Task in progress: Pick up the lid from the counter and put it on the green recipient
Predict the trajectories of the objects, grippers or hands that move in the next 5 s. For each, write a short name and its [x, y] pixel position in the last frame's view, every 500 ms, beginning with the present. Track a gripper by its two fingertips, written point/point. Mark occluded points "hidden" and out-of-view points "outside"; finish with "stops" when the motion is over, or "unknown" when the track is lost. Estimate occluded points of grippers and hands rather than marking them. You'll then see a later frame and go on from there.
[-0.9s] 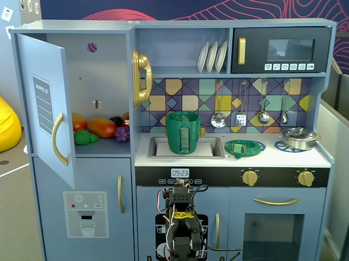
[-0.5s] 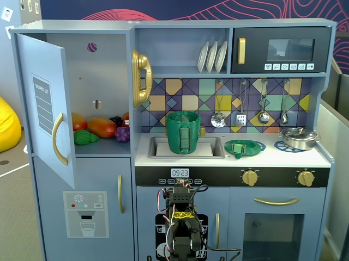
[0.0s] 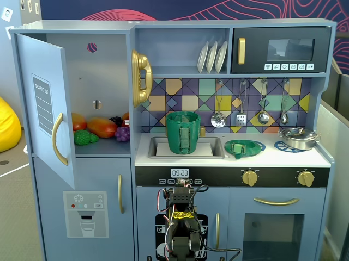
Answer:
green lid: [243, 148] [243, 148] [243, 148] [243, 148] [243, 148] [243, 148] [242, 147] [241, 132] [223, 92] [190, 92] [183, 102]
black robot gripper: [180, 189]/[184, 189] [211, 170]/[215, 170] [235, 157]/[239, 158] [235, 149]/[250, 153] [227, 143]/[253, 150] [234, 146]/[250, 150] [238, 148]/[247, 149] [235, 134]/[244, 135] [219, 96]/[228, 98] [186, 95]/[195, 95] [181, 103]/[190, 103]

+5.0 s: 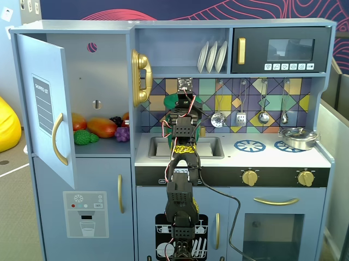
green lid: [183, 102] [183, 107] [184, 113] [184, 115] stops
black robot gripper: [181, 103]/[190, 103] [181, 108]/[190, 108] [181, 112]/[190, 112] [181, 114]/[190, 114] [180, 115]/[190, 115] [176, 113]/[190, 114] [165, 103]/[188, 106] [167, 115]/[187, 118] [180, 157]/[186, 157] [179, 185]/[184, 185] [181, 190]/[185, 190]

